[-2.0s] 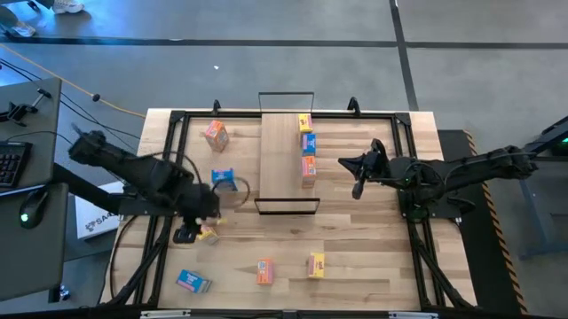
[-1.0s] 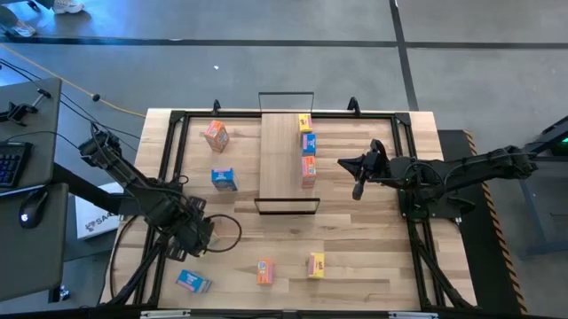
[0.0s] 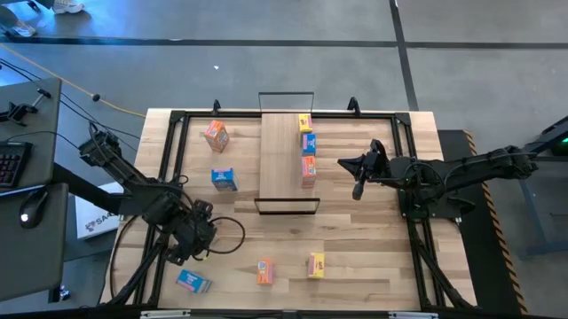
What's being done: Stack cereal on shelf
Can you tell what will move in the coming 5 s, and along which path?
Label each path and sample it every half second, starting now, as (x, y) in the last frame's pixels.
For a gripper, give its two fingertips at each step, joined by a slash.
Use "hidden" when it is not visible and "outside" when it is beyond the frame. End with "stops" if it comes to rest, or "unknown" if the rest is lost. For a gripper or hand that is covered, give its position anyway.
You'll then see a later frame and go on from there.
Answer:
yellow cereal box: hidden (208, 234) (208, 234) (208, 234) hidden (237, 169) (260, 140) (275, 132) (270, 137) (268, 139) (268, 142)
robot's left gripper: (208, 227)/(195, 250) (207, 221)/(193, 242) (207, 216)/(194, 235) (203, 217)/(195, 230) (207, 203)/(202, 213) (224, 159)/(223, 170) (242, 124)/(249, 130) (257, 130)/(265, 132) (252, 135)/(261, 137) (251, 134)/(261, 135) (255, 131)/(265, 133)

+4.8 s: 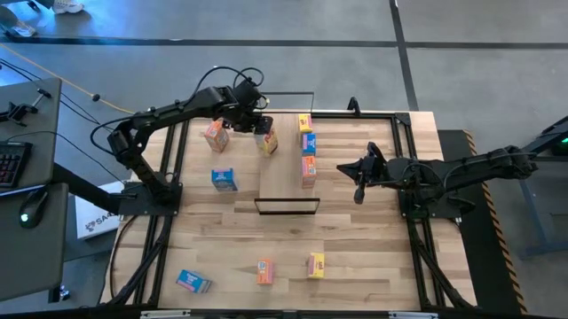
yellow cereal box: (266, 141) (272, 145) (272, 149) (273, 148) (274, 147) (275, 146) (276, 144) (278, 136) stops
robot's left gripper: (254, 130)/(264, 132) (261, 132)/(271, 136) (262, 135)/(273, 141) (255, 128)/(263, 139) (262, 159)/(262, 160) (268, 160)/(268, 161) (277, 154)/(277, 154) (281, 145)/(281, 145) (287, 142)/(287, 142) (265, 139)/(265, 139) (271, 131)/(271, 131)

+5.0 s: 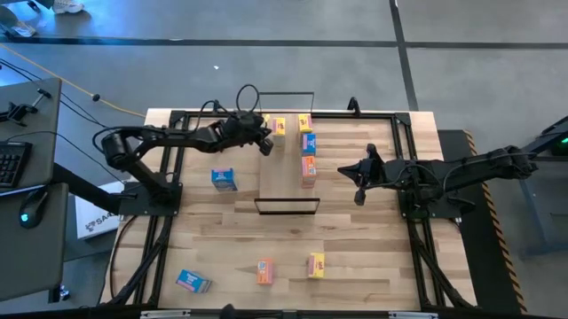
robot's left gripper: (271, 131)/(271, 131) (277, 132)/(277, 132) (271, 137)/(271, 137) (274, 135)/(274, 135) (277, 136)/(277, 136) (279, 134)/(279, 134) (271, 139)/(271, 139) (279, 144)/(279, 144) (281, 142)/(281, 142) (288, 140)/(288, 140) (279, 138)/(279, 138)

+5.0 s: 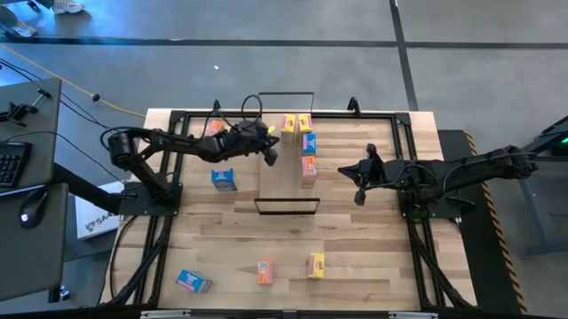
blue cereal box: (224, 180) (224, 180) (224, 180) (224, 180) (224, 180) (224, 180) (224, 180) (224, 180) (231, 176) (245, 167) (262, 157)
robot's left gripper: (279, 138)/(279, 138) (281, 132)/(281, 132) (287, 133)/(287, 133) (272, 136)/(272, 136) (252, 157)/(253, 160) (224, 167)/(227, 180) (223, 162)/(225, 177) (220, 167)/(222, 180) (221, 172)/(224, 181) (242, 147)/(250, 151) (262, 145)/(270, 147)
robot's right gripper: (338, 170)/(338, 170) (338, 170)/(338, 170) (338, 170)/(338, 170) (335, 170)/(335, 170) (328, 174)/(328, 174) stops

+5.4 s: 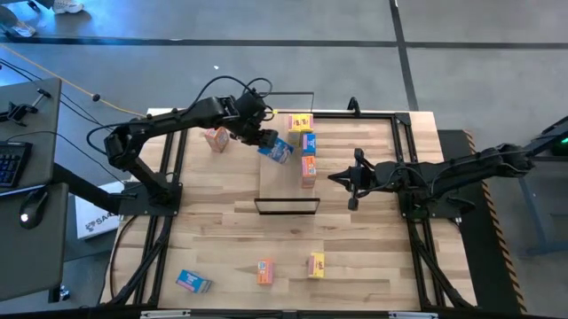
blue cereal box: (276, 149) (276, 149) (277, 150) (278, 150) (281, 150) (285, 149) (286, 149) (286, 149) (287, 149) stops
robot's left gripper: (264, 144)/(272, 146) (263, 143)/(275, 146) (264, 140)/(272, 150) (255, 149)/(257, 151) (268, 152)/(268, 152) (279, 152)/(279, 153) (275, 147)/(275, 147) (277, 142)/(277, 142) (281, 142)/(281, 142) (281, 150)/(281, 150) (284, 147)/(284, 147)

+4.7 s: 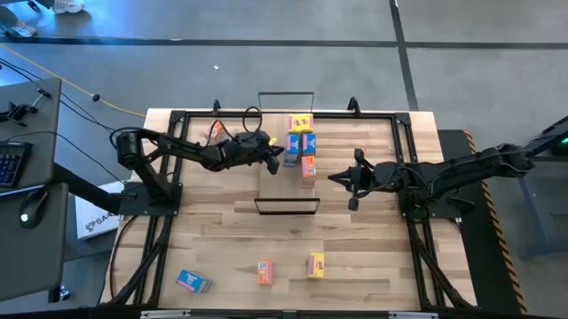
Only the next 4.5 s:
robot's left gripper: (283, 148)/(284, 149) (285, 150)/(285, 150) (285, 159)/(285, 159) (286, 153)/(286, 153) (285, 154)/(285, 154) (283, 152)/(284, 152) (271, 162)/(271, 162) (262, 197)/(260, 203) (256, 250)/(255, 253) (257, 266)/(247, 277)

